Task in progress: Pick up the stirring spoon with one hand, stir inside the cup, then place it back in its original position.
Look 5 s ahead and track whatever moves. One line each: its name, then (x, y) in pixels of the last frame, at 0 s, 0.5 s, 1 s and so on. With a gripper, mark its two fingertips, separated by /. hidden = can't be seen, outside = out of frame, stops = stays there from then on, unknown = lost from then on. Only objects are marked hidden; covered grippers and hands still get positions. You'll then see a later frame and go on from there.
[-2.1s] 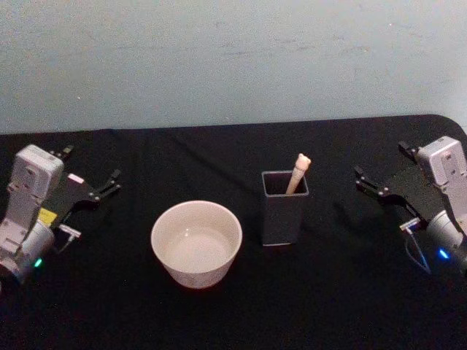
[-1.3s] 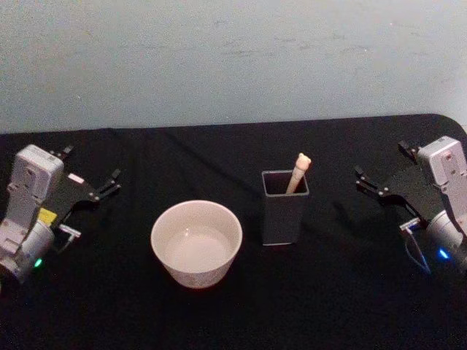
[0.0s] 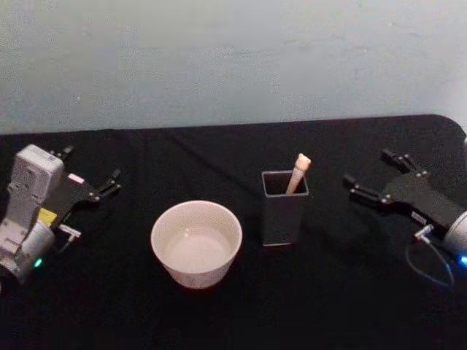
metal spoon with cream handle: (290, 195) (290, 195) (290, 195) (290, 195) (290, 195) (290, 195) (290, 195) (290, 195) (290, 192) (291, 165) (291, 132)
robot's right gripper: (348, 179)/(385, 155) (313, 190)/(346, 163) (291, 183)/(323, 157) (282, 178)/(314, 155) (283, 178)/(315, 155) (287, 174)/(310, 158) (296, 169)/(305, 163) (297, 169)/(304, 164) (297, 168)/(304, 162) (311, 140)/(318, 135) (321, 96)/(328, 92)

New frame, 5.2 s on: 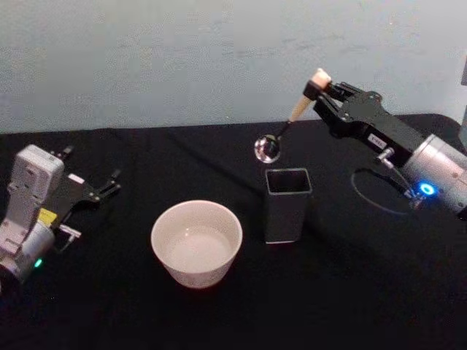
metal spoon with cream handle: (291, 118) (242, 155) (223, 201) (207, 227) (188, 222) (202, 201) (219, 218) (210, 236) (190, 224) (201, 203) (202, 209)
robot's right gripper: (312, 86)/(319, 81) (258, 122)/(265, 116) (230, 172)/(236, 164) (212, 199)/(217, 190) (191, 196)/(196, 187) (203, 173)/(210, 165) (233, 184)/(239, 176) (220, 212)/(225, 204) (192, 200)/(197, 191) (203, 172)/(209, 165) (230, 181)/(235, 173)

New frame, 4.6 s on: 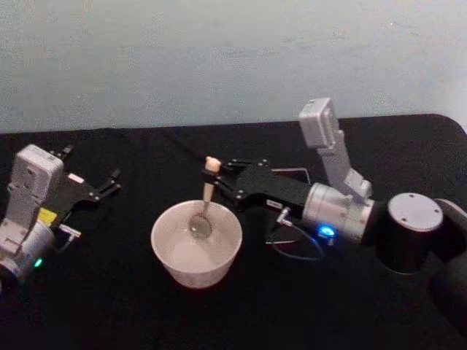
metal spoon with cream handle: (205, 199) (201, 212) (198, 224) (195, 222) (195, 210) (195, 218) (195, 227) (200, 230) (210, 227) (221, 223) (217, 227)
robot's right gripper: (208, 172)/(214, 165) (231, 186)/(237, 178) (215, 205)/(220, 197) (193, 193)/(198, 186) (208, 173)/(214, 166) (228, 184)/(234, 177) (216, 209)/(221, 201) (194, 197)/(199, 189) (208, 169)/(214, 162) (229, 181)/(235, 173) (220, 202)/(225, 194)

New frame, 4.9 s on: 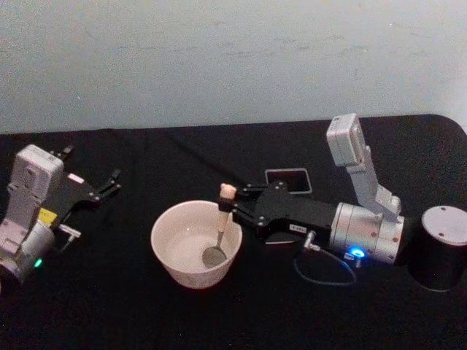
metal spoon with cream handle: (220, 227) (201, 227) (204, 211) (224, 185) (244, 159) (266, 156) (288, 153) (298, 163) (292, 184) (290, 192) (291, 193)
robot's right gripper: (223, 200)/(228, 192) (204, 197)/(210, 189) (208, 180)/(214, 173) (219, 162)/(225, 155) (259, 122)/(266, 117) (309, 100)/(316, 95) (325, 109)/(332, 104) (309, 134)/(316, 130) (299, 160)/(305, 155) (297, 166)/(303, 162) (297, 166)/(303, 162)

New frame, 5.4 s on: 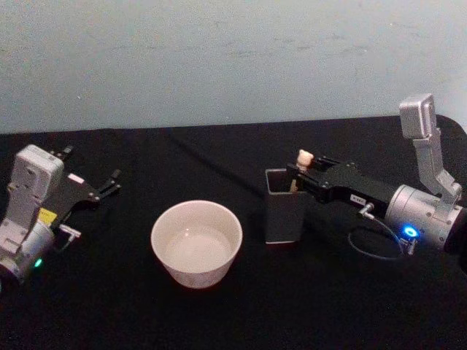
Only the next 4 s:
robot's right gripper: (292, 168)/(305, 159) (286, 172)/(312, 154) (285, 171)/(315, 151) (318, 116)/(360, 99) (322, 168)/(363, 153) (317, 195)/(355, 179) stops

